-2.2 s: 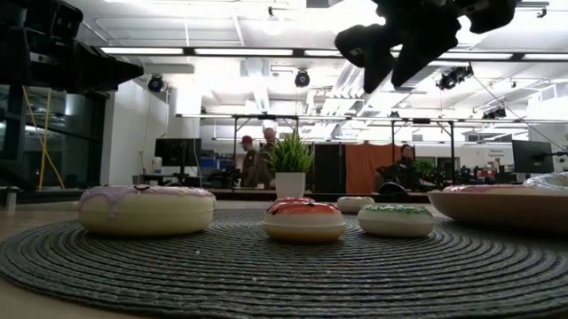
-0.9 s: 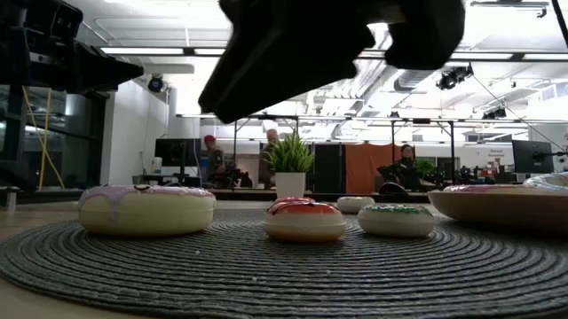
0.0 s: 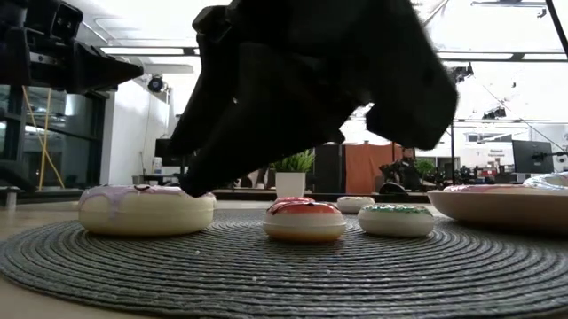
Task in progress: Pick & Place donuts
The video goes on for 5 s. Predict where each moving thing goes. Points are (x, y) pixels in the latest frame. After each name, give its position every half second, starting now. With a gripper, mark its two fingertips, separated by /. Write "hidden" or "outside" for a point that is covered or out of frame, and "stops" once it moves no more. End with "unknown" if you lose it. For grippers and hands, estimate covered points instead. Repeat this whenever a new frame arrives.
large donut with purple icing: (146, 211) (146, 211) (148, 211) (143, 211) (142, 211) (147, 208) (174, 161) (262, 124) (386, 140) (501, 144) (564, 135)
pink plate: (528, 211) (528, 211) (528, 211) (528, 211) (528, 211) (528, 211) (528, 211) (528, 211) (528, 211) (542, 212) (562, 214)
small donut with red icing: (304, 222) (304, 222) (304, 222) (297, 222) (292, 222) stops
robot's right gripper: (187, 193)/(172, 157) (168, 224)/(160, 176) (167, 218)/(162, 174) (153, 238)/(145, 188) (154, 237)/(144, 196) (154, 222)/(150, 201) (168, 153)/(166, 138) (259, 116)/(260, 111) (379, 128)/(377, 130) (528, 123)/(520, 130) outside

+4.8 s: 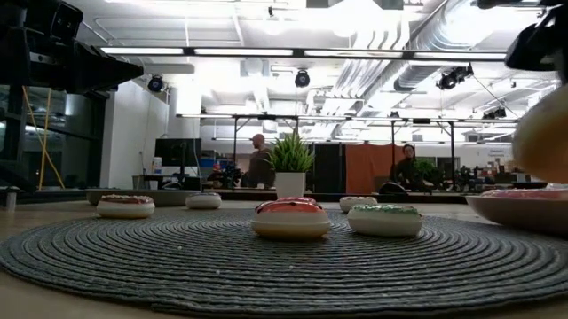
pink plate: (562, 214) (562, 214) (562, 214) (562, 214) (562, 214) (556, 214) (548, 214) stops
robot's right gripper: outside outside outside outside outside outside outside outside outside (499, 10)/(482, 67) (387, 66)/(389, 94)

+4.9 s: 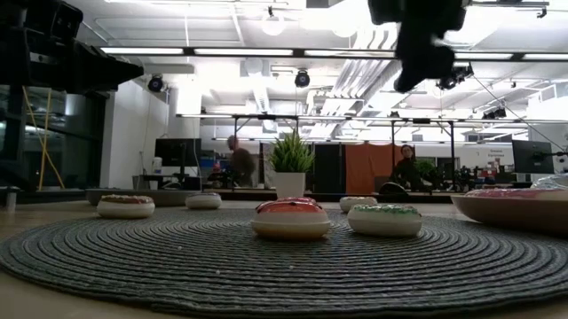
robot's right gripper: (398, 56)/(399, 88) (373, 83)/(375, 106) (364, 110)/(376, 128) (360, 139)/(380, 157) (359, 163)/(380, 179) (348, 170)/(368, 188) (353, 186)/(372, 208) (356, 191)/(374, 212) (358, 194)/(372, 210) stops

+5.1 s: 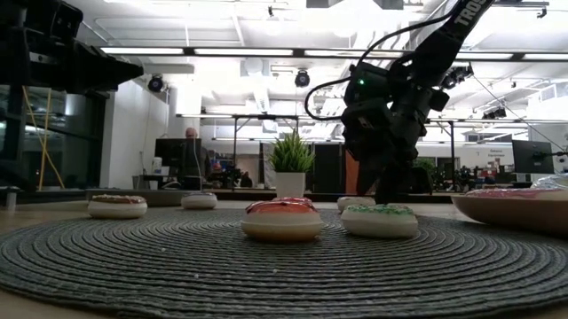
small white donut with chocolate drizzle: (356, 205) (354, 205) (353, 205) (351, 204) (347, 203) (345, 202) (342, 200) (339, 198) (344, 206) stops
robot's right gripper: (358, 195)/(371, 210) (352, 188)/(369, 209) (349, 185)/(365, 206) (351, 187)/(363, 203) (350, 185)/(358, 198) (351, 188)/(357, 196) (354, 190)/(354, 191) (339, 174)/(339, 174) (343, 177)/(343, 178) (340, 179)/(355, 199) (342, 182)/(356, 201)

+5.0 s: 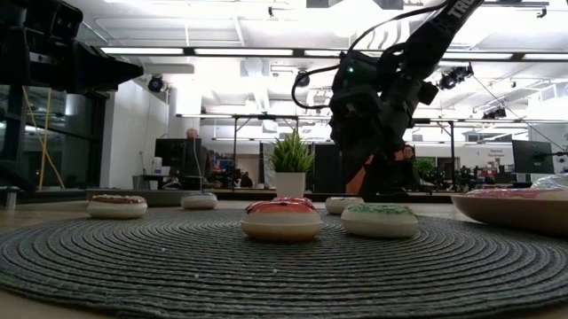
small white donut with chocolate drizzle: (344, 206) (344, 206) (341, 201) (336, 195) (306, 177) (258, 153) (212, 131) (180, 155) (183, 166) (175, 177) (172, 186)
robot's right gripper: (342, 182)/(356, 201) (338, 191)/(352, 209) (340, 198)/(349, 210) (339, 199)/(341, 201) (321, 158)/(322, 160) (274, 116)/(275, 118) (214, 127)/(215, 129) (186, 150)/(187, 152) (188, 160)/(190, 162) (184, 171)/(186, 173) (179, 182)/(181, 183)

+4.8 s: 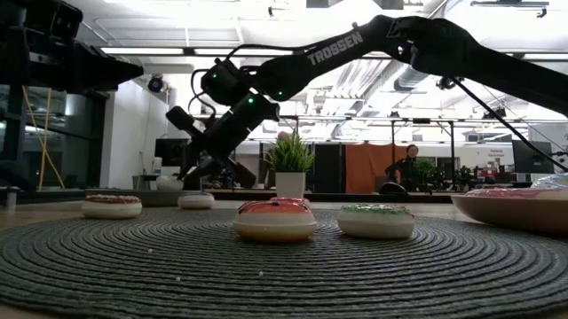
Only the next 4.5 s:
robot's right gripper: (178, 179)/(180, 181) (183, 185)/(185, 187) (185, 187)/(188, 189) (181, 184)/(191, 191) (174, 172)/(189, 184) (177, 163)/(194, 176) (188, 157)/(201, 166) (212, 146)/(221, 156) (227, 174)/(241, 186) (212, 183)/(229, 198)

